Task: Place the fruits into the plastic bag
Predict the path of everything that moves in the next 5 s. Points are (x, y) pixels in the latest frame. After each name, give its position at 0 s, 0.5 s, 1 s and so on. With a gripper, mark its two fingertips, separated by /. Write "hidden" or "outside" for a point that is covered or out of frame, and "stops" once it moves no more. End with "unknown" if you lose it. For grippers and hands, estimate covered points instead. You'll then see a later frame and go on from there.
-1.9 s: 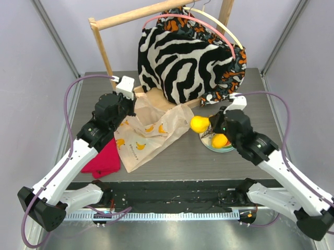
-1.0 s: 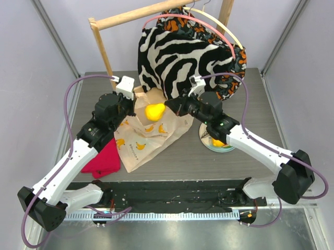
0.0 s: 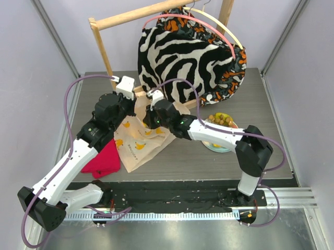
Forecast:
yellow lemon: (219, 141) (219, 141) (219, 141) hidden (220, 140) (220, 140) (220, 140) (220, 140) (214, 140) (180, 128) (153, 116)
robot's right gripper: (145, 119)/(145, 119) (148, 126)/(151, 125) (143, 123)/(156, 118) (158, 110)/(172, 106) (205, 112)/(223, 117) (215, 132)/(232, 137) (213, 136)/(228, 141) (214, 137)/(225, 141) (210, 138)/(222, 141) (177, 129)/(185, 129) (152, 117)/(157, 115)

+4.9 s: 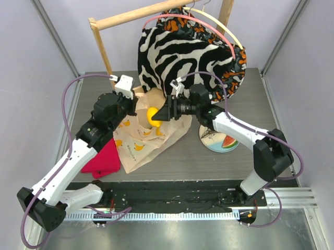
yellow lemon: (154, 117) (144, 110) (148, 125) (149, 127) hidden hidden hidden hidden hidden hidden hidden
robot's right gripper: (153, 118)/(158, 116) (143, 111)/(150, 109) (139, 133)/(148, 129) (139, 133)/(152, 127) (145, 130)/(157, 124) (171, 114)/(184, 113) (219, 116)/(231, 121) (220, 126)/(231, 131) (220, 127)/(224, 129) (221, 126)/(223, 127) (218, 121)/(220, 122)

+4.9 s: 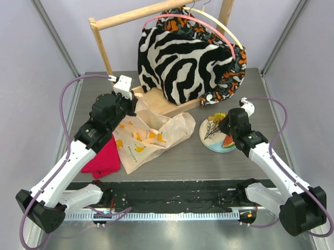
longan bunch with twigs: (217, 125) (184, 111) (160, 112) (145, 122) (146, 118) (154, 114) (149, 119) hidden hidden (152, 130) (152, 130)
banana-print plastic bag: (149, 134) (149, 134) (149, 134) (149, 134) (149, 134) (147, 132) (143, 133) (139, 133) (139, 133) (141, 133) (142, 133)
robot's right gripper: (221, 123)/(223, 124) (194, 104)/(196, 103) (163, 111)/(165, 110) (150, 120)/(152, 119) (147, 120)/(149, 119) (163, 105)/(164, 105) (147, 110)/(149, 110) (126, 115)/(128, 115) (134, 129)/(136, 129) (147, 106)/(159, 102) (159, 115)/(174, 113)

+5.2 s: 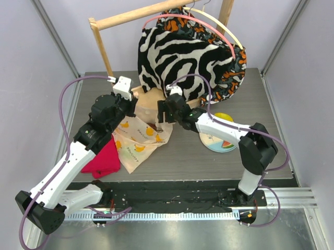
watermelon slice: (231, 136) (231, 136) (231, 136) (231, 136) (231, 136) (231, 136) (231, 136) (230, 136) (233, 136) (223, 124) (193, 103)
banana-print plastic bag: (142, 133) (141, 129) (148, 111) (149, 121) stops
robot's left gripper: (137, 97)/(137, 97) (131, 91)/(131, 91) (104, 76)/(104, 76) (121, 91)/(121, 91) (120, 97)/(120, 97) stops
robot's right gripper: (159, 117)/(172, 115) (167, 106)/(167, 106) (183, 89)/(183, 89) (180, 103)/(185, 102) (197, 92)/(216, 92) (225, 120)/(242, 128) (225, 134)/(241, 139) (227, 135)/(239, 138) (231, 135)/(242, 138) (238, 125)/(250, 130) (192, 100)/(202, 99)

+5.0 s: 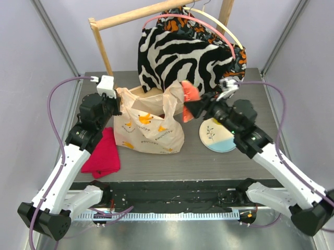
watermelon slice: (190, 101) (155, 102) (146, 101) (141, 108) (143, 119) (149, 124) hidden hidden hidden hidden hidden
robot's right gripper: (187, 102)/(196, 99) (149, 104)/(157, 98) (147, 98)/(157, 92) (141, 120)/(151, 113) (147, 127)/(158, 121) (154, 132)/(166, 126) (147, 122)/(163, 115) (146, 106)/(158, 101) (188, 94)/(204, 91) (218, 113)/(237, 114) (216, 127)/(233, 120)

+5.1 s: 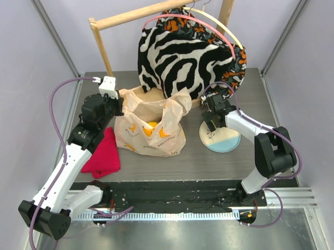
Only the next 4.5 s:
yellow-green starfruit: hidden hidden hidden (222, 128) (220, 128) (218, 124) (201, 115) (171, 103) hidden hidden
robot's right gripper: (216, 127)/(232, 119) (215, 123)/(229, 114) (217, 121)/(226, 116) (214, 127)/(225, 123) (212, 116)/(222, 114) (212, 120)/(222, 118) (198, 103)/(210, 100) (165, 101)/(176, 94) (134, 105)/(144, 98) (146, 120)/(156, 115)

